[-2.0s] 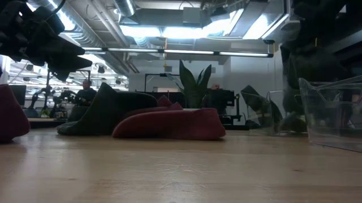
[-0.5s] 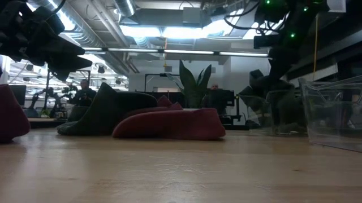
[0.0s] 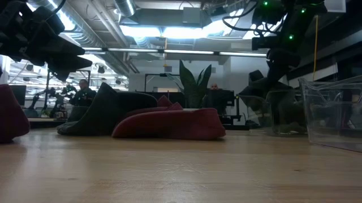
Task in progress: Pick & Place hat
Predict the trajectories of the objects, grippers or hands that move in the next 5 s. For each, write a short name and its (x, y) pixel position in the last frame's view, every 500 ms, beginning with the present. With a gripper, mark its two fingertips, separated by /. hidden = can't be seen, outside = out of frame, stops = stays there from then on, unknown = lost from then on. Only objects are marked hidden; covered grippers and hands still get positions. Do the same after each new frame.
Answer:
dark green cap: (106, 112) (106, 112) (106, 112) (106, 112) (106, 112) (106, 112) (106, 112) (106, 112) (106, 112) (110, 110) (117, 108)
robot's right gripper: (265, 86)/(264, 85) (263, 74)/(263, 72) (275, 60)/(273, 60) (283, 34)/(278, 39) (265, 1)/(258, 13) outside/(217, 4) (172, 13)/(170, 15) (131, 36)/(133, 35) (124, 68)/(123, 62) (121, 87)/(120, 78) (132, 98)/(132, 95)

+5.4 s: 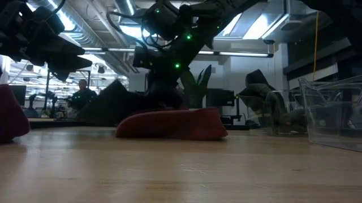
dark green cap: (122, 106) (141, 80) (160, 55) (178, 29) (210, 50) (230, 91) (224, 92) (217, 86) (197, 63) (189, 88) (193, 101)
robot's right gripper: (143, 100)/(143, 100) (158, 74)/(158, 74) (178, 39)/(178, 39) (203, 18)/(203, 18) (238, 41)/(237, 41) (253, 83)/(253, 83) (250, 89)/(249, 89) (249, 86)/(249, 86) (220, 45)/(220, 45) (215, 94)/(214, 94) (226, 104)/(220, 100)

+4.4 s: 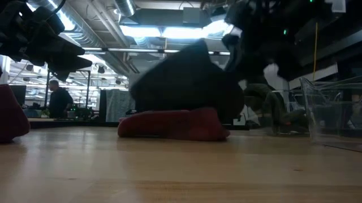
dark green cap: (188, 85) (192, 101) (193, 100) (193, 99) (193, 99) (193, 99) (197, 104) (197, 104) (186, 87) (179, 64) (187, 50)
maroon cap: (174, 126) (174, 127) (174, 127) (174, 127) (174, 127) (174, 127) (180, 129) (179, 128) (163, 126) (140, 124) (135, 123)
maroon cap: (166, 119) (166, 119) (166, 119) (166, 119) (166, 119) (166, 119) (165, 120) (164, 120) (155, 120) (140, 120) (128, 120)
robot's right gripper: (214, 83)/(214, 83) (224, 107)/(219, 104) (230, 66)/(223, 70) outside/(184, 13) (125, 53)/(138, 63) (121, 94)/(136, 96) (140, 117)/(151, 114) (146, 115)/(147, 115) (138, 71)/(138, 71) (132, 30)/(132, 30) (143, 0)/(143, 0)

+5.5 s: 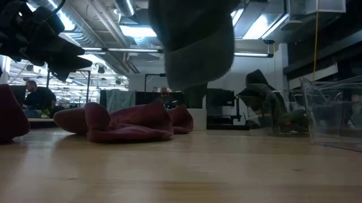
dark green cap: (195, 37) (215, 14) (242, 11) (255, 11) (270, 17) (286, 24) (302, 31) (315, 53) (305, 76) (289, 88) (283, 89)
robot's right gripper: outside outside outside outside outside outside (286, 4)/(286, 4) (294, 23)/(294, 23) (286, 51)/(287, 51) (252, 71)/(252, 71) (240, 73)/(240, 73)

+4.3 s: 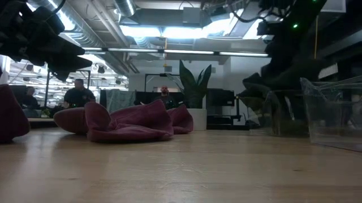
dark green cap: (291, 88) (285, 89) (279, 89) (273, 90) (271, 89) (271, 90) (273, 93) stops
dark green cap: (273, 105) (270, 105) (268, 106) (265, 107) stops
dark green cap: (267, 111) (264, 111) (261, 112) (258, 112) stops
clear plastic bin: (291, 113) (288, 113) (285, 113) (282, 113) stops
robot's right gripper: (267, 70)/(267, 70) (242, 74)/(242, 74) (240, 73)/(240, 73) (241, 75)/(241, 75) (231, 69)/(235, 69) (233, 71)/(239, 72) (261, 86)/(267, 86) (262, 90)/(266, 89) (247, 73)/(252, 77) (251, 49)/(256, 56) outside/(268, 10)

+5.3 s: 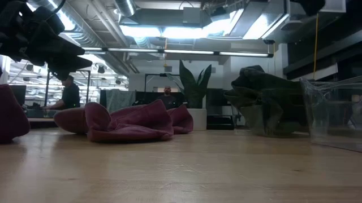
robot's left gripper: (91, 63)/(85, 53) (91, 63)/(85, 53) (91, 63)/(85, 53) (91, 63)/(84, 53) (91, 63)/(85, 53) (91, 63)/(84, 53) (91, 63)/(85, 53) (93, 62)/(87, 53) (93, 60)/(87, 48) (90, 60)/(83, 49) (107, 61)/(106, 57)
robot's right gripper: outside outside/(315, 4) outside (290, 14)/(282, 25) (303, 38)/(287, 46) stops

